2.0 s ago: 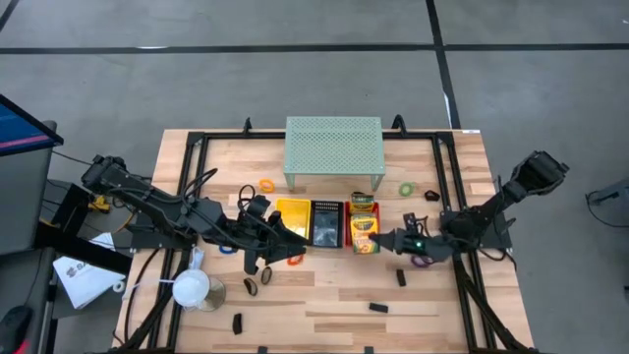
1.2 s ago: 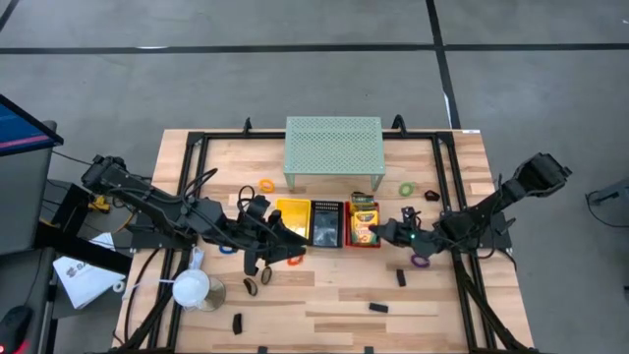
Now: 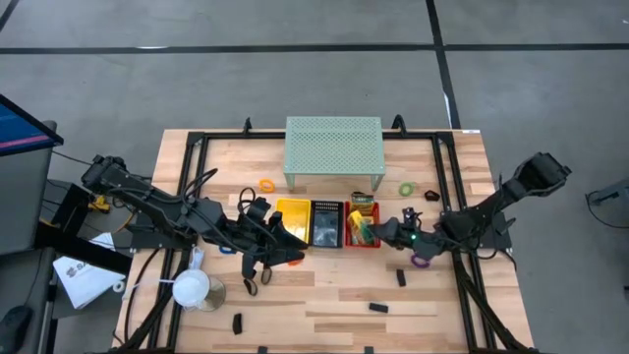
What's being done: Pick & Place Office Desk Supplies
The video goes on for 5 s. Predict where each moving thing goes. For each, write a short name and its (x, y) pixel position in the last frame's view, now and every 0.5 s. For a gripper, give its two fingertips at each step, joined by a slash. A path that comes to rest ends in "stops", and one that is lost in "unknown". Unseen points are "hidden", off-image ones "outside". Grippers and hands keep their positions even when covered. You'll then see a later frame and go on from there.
robot's right gripper: (368, 226)/(371, 230) (376, 215)/(377, 218) (365, 219)/(367, 220) (360, 228)/(364, 229) (366, 225)/(371, 225) (372, 225)/(377, 225) (375, 234)/(380, 234) (373, 233)/(378, 233) (372, 237)/(377, 236) (364, 237)/(369, 236) (385, 273)/(390, 267)

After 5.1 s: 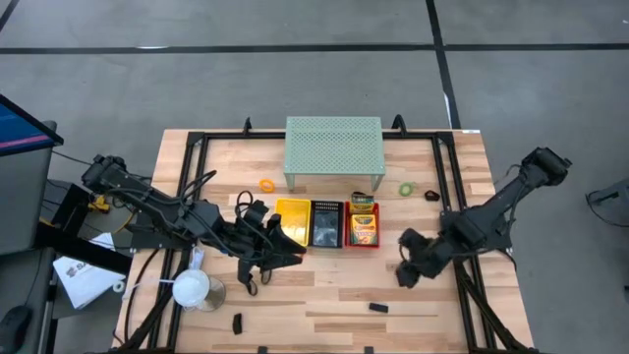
green hair tie: (406, 189) (406, 189) (406, 189) (406, 189) (406, 189) (406, 189) (406, 189) (406, 189) (405, 191) hidden (398, 161)
robot's left gripper: (306, 252)/(302, 261) (307, 249)/(303, 258) (307, 243)/(305, 252) (308, 241)/(305, 250) (307, 243)/(305, 252) (309, 240)/(306, 249) (309, 235)/(307, 243) (309, 235)/(307, 243) (309, 235)/(307, 243) (309, 235)/(307, 243) (312, 225)/(311, 233)
robot's right gripper: (399, 275)/(405, 269) (431, 255)/(434, 243) (419, 177)/(428, 171) (420, 151)/(426, 151) (413, 164)/(418, 166) (404, 174)/(407, 178) (402, 183)/(405, 187) (404, 185)/(407, 189) (408, 188)/(408, 188) (416, 171)/(416, 172) (398, 154)/(398, 154)

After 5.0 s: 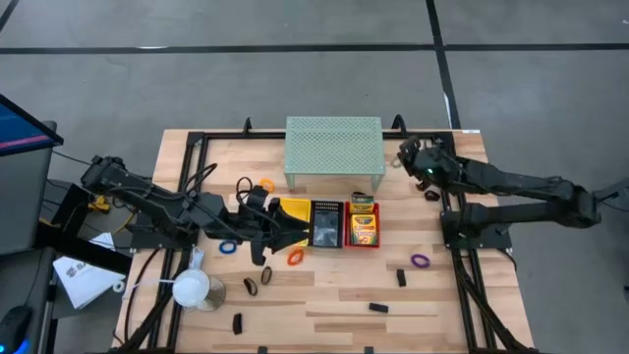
green hair tie: (398, 161) (378, 159) (352, 159) (325, 160) (319, 158) (316, 159) (311, 162) (288, 196) (291, 207) (294, 217) (295, 219)
robot's left gripper: (312, 225)/(311, 233) (313, 193)/(315, 203) (313, 177)/(324, 200) (311, 163)/(323, 179) (312, 161)/(317, 167) (316, 161)/(316, 162) (307, 165)/(307, 166) (287, 200)/(287, 200) (283, 215)/(284, 215) (287, 211)/(288, 212) (284, 207)/(292, 212)
robot's right gripper: (398, 154)/(398, 154) (382, 149)/(382, 149) (350, 150)/(350, 150) (316, 154)/(316, 154) (316, 151)/(316, 151) (315, 153)/(315, 153) (311, 160)/(313, 159) (316, 166)/(317, 163) (332, 176)/(334, 172) (344, 173)/(346, 169) (344, 174)/(346, 170)

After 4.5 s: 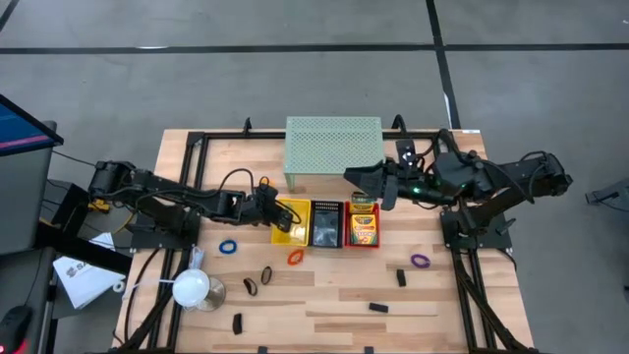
robot's left gripper: (287, 211)/(288, 212) (284, 207)/(292, 212) (258, 179)/(268, 180) (250, 180)/(260, 180) (255, 184)/(265, 185) (253, 181)/(261, 181) (254, 185)/(262, 186) (255, 186)/(257, 187) (252, 189)/(252, 189) (262, 189)/(263, 189) (290, 202)/(290, 202)

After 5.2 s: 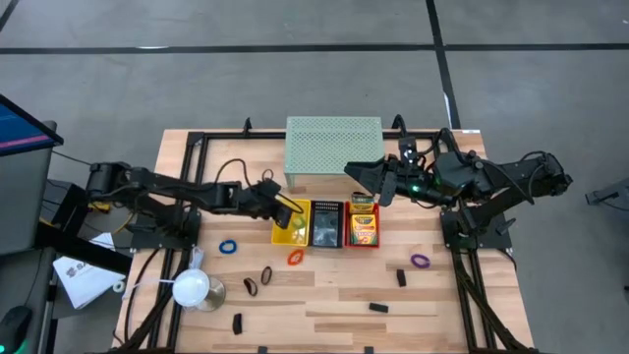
blue hair tie: (228, 247) (228, 247) (228, 247) (228, 247) (228, 247) (228, 247) hidden hidden hidden (282, 221) (283, 207)
robot's left gripper: (291, 210)/(291, 210) (288, 207)/(293, 210) (278, 211)/(284, 216) (249, 237)/(258, 240) (235, 244)/(245, 248) (231, 249)/(241, 253) (228, 252)/(237, 256) (230, 251)/(231, 252) (254, 247)/(254, 247) (279, 235)/(279, 235) (290, 206)/(290, 206)

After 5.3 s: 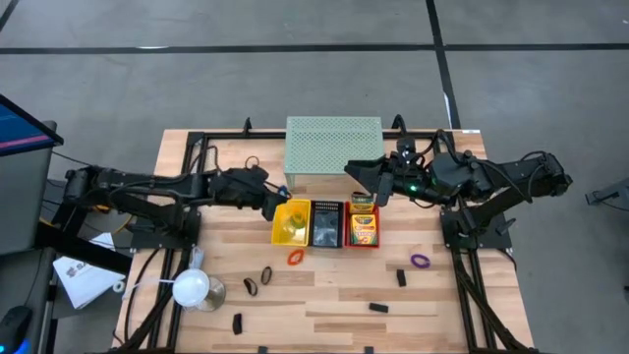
blue hair tie: (284, 194) (286, 209) (287, 214) (288, 217) stops
robot's left gripper: (287, 200)/(287, 200) (289, 218)/(289, 218) (289, 218)/(290, 219) (287, 212)/(293, 219) (287, 227)/(289, 234) (284, 258)/(284, 266) (292, 275)/(290, 286) (293, 262)/(290, 281) (296, 260)/(294, 277) (296, 262)/(296, 272) (298, 259)/(298, 267)

